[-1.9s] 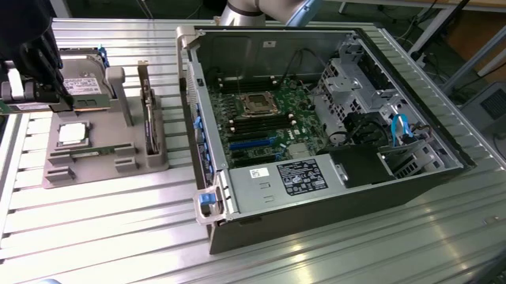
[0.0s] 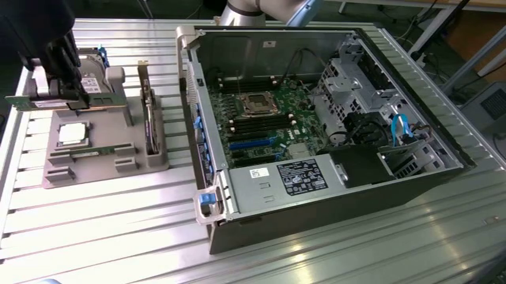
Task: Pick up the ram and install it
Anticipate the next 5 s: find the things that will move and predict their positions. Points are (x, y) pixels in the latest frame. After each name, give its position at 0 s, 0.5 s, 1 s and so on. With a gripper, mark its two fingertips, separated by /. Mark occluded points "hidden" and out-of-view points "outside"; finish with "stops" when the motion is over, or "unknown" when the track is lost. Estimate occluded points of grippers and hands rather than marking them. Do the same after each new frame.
green RAM stick: (67, 102) (79, 95) (92, 90) (107, 90) (133, 86) (154, 82) (164, 81) (174, 80) (184, 79) (193, 78) (209, 77)
black robot gripper: (77, 106)/(80, 102) (90, 100)/(92, 95) (102, 96)/(104, 91) (115, 95)/(116, 90) (143, 90)/(143, 86) (163, 87)/(163, 82) (173, 86)/(172, 81) (182, 85)/(182, 80) (192, 84)/(191, 79) (201, 83)/(200, 78) (218, 81)/(217, 77)

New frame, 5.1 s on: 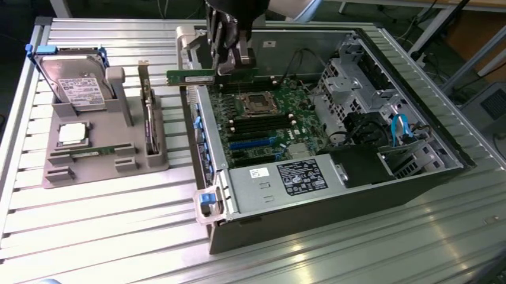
green RAM stick: (213, 77) (236, 75) (256, 73) (268, 73) (276, 70) (278, 63) (279, 57) (280, 56) (280, 57) (281, 59) (282, 62)
black robot gripper: (221, 81)/(221, 77) (245, 79)/(244, 75) (264, 78)/(263, 73) (276, 77)/(275, 72) (284, 74)/(282, 69) (285, 67)/(283, 63) (286, 61)/(284, 57) (287, 60)/(285, 56) (287, 61)/(286, 57) (288, 64)/(287, 59) (289, 66)/(287, 61)

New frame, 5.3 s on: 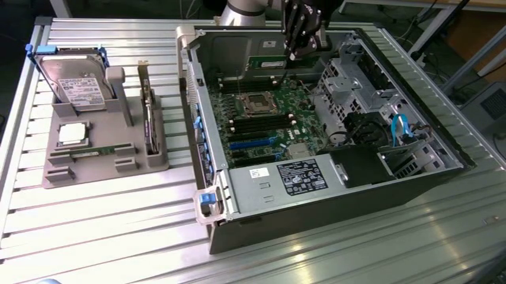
green RAM stick: (282, 63) (282, 64) (282, 64) (281, 66) (280, 71) (278, 77) (275, 87) (274, 94) (273, 99) (271, 107) (269, 110)
black robot gripper: (289, 67)/(288, 62) (289, 68)/(287, 63) (289, 68)/(287, 63) (288, 70)/(287, 65) (287, 75)/(286, 70) (286, 80)/(285, 76) (283, 91)/(282, 86) (281, 98)/(280, 93) (279, 103)/(278, 98) (276, 109)/(276, 104) (275, 113)/(274, 108)

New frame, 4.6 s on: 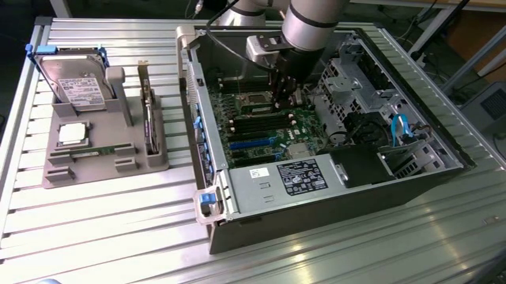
green RAM stick: (270, 108) (269, 111) (268, 113) (267, 114) (267, 116) (266, 117) stops
black robot gripper: (276, 110)/(275, 106) (275, 113)/(274, 109) (274, 115)/(274, 111) (274, 117)/(274, 112) (274, 118)/(273, 113) stops

